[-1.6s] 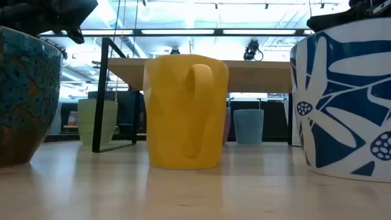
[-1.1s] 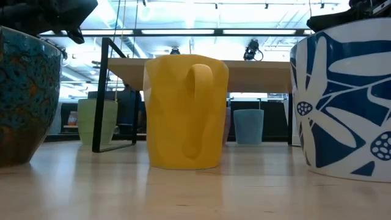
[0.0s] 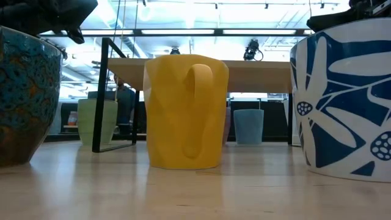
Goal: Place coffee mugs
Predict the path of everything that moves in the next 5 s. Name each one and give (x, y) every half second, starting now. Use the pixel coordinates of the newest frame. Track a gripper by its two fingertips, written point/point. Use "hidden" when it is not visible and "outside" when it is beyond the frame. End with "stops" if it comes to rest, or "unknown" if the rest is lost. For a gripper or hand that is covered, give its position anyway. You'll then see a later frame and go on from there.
robot's left gripper: (97, 2)/outside (97, 1)/outside (97, 1)/outside outside outside outside outside outside outside outside outside
robot's right gripper: (306, 23)/(305, 24) (306, 23)/(305, 24) (305, 10)/(304, 11) (312, 6)/(311, 9) outside outside (263, 4)/(264, 5) (253, 19)/(253, 20) (269, 5)/(269, 6) outside outside

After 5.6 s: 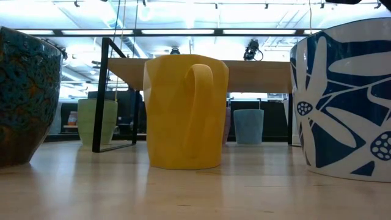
pink ribbed mug: hidden hidden hidden hidden hidden (351, 3) (290, 15) (297, 23) (303, 27) (306, 32) (308, 35)
robot's right gripper: outside outside outside outside outside outside (274, 11)/(272, 12) (281, 23)/(279, 23) (295, 37)/(294, 37) (294, 38)/(292, 39) (289, 33)/(282, 36)

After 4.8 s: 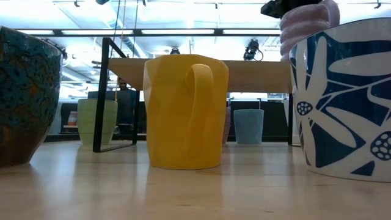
light blue mug: (249, 126) (249, 126) (249, 126) (249, 126) (249, 126) (249, 126) (249, 126) (250, 124) (254, 113) (261, 96) (268, 73)
robot's left gripper: outside outside outside outside (143, 6)/outside (144, 3)/outside outside (143, 0)/outside (143, 1)/outside (143, 1)/outside (143, 5)/outside
robot's right gripper: (291, 38)/(287, 39) (286, 20)/(278, 24) (265, 26)/(263, 30) (246, 69)/(245, 70) (245, 85)/(245, 87) (237, 98)/(239, 100) (236, 112)/(239, 113) (246, 120)/(246, 121) (250, 115)/(250, 116) (258, 90)/(258, 90) (267, 65)/(267, 65)

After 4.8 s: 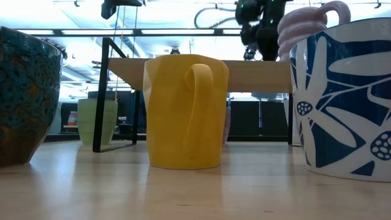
light blue mug: (266, 80) (271, 62) (272, 58) (272, 54) (272, 50) (272, 51) (272, 52) (272, 53) (272, 53) (275, 53) (279, 53)
robot's right gripper: (264, 74)/(265, 74) (272, 58)/(272, 58) (272, 48)/(272, 48) (273, 45)/(273, 46) (274, 44)/(273, 44) (274, 42)/(274, 44) (275, 39)/(274, 43) (268, 30)/(267, 35) (238, 29)/(239, 33) (242, 55)/(241, 57) (250, 57)/(250, 59)

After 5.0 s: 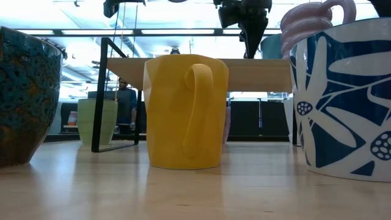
robot's right gripper: (250, 57)/(250, 59) (250, 60)/(251, 62) (250, 63)/(252, 65) (252, 66)/(253, 67) (256, 70)/(257, 72) (257, 72)/(258, 73) (260, 74)/(260, 76) (260, 75)/(261, 76) (254, 66)/(254, 69) (255, 69)/(255, 71) (250, 71)/(251, 73)

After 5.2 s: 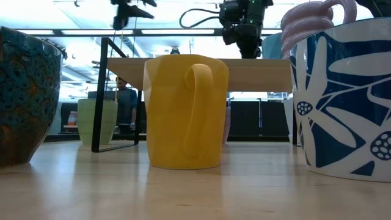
robot's left gripper: (155, 17)/(157, 7) (172, 29)/(175, 21) (173, 23)/(176, 14) (174, 23)/(176, 14) (151, 26)/(154, 20) (138, 19)/(141, 12) (132, 13)/(135, 5) (128, 4)/outside stops
robot's right gripper: (243, 70)/(244, 71) (233, 41)/(234, 42) (230, 31)/(231, 33) (229, 30)/(230, 32) (223, 40)/(224, 41) (210, 43)/(211, 46) (204, 72)/(205, 73) (206, 86)/(209, 88) (206, 89)/(209, 92) (210, 106)/(213, 107) (211, 112)/(213, 113)

